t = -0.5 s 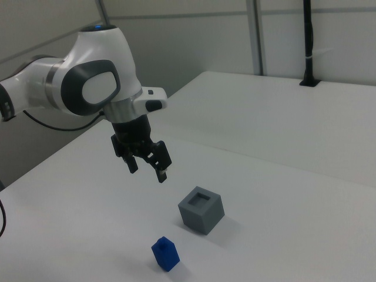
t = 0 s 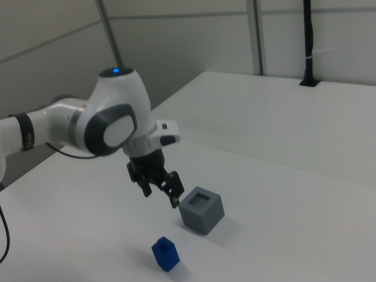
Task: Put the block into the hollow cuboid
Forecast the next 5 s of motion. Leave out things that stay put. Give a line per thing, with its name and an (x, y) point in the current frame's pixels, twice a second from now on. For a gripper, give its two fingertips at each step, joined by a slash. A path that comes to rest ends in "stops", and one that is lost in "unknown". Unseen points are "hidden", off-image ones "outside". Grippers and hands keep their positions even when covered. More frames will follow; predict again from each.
blue block: (166, 254) (166, 254) (166, 254) (166, 255) (166, 255) (163, 247) (165, 232) (180, 214) (195, 196) (197, 192) (195, 192)
gripper: (176, 205)/(151, 195) (174, 238)/(149, 227) (174, 256)/(151, 243) (179, 258)/(160, 246) (177, 258)/(159, 246) (170, 260)/(158, 252) (171, 218)/(160, 211) (200, 192)/(189, 187) (204, 194)/(192, 190) (203, 194)/(191, 189) (201, 195)/(188, 191)

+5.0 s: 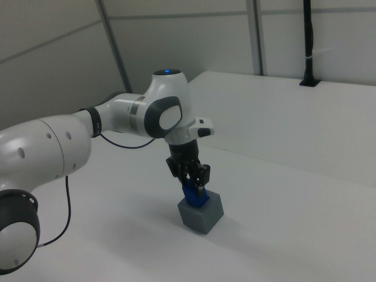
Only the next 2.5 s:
gripper: (201, 195)/(188, 191) (205, 189)/(185, 182) (182, 173)/(158, 165) (161, 182)/(137, 171) stops

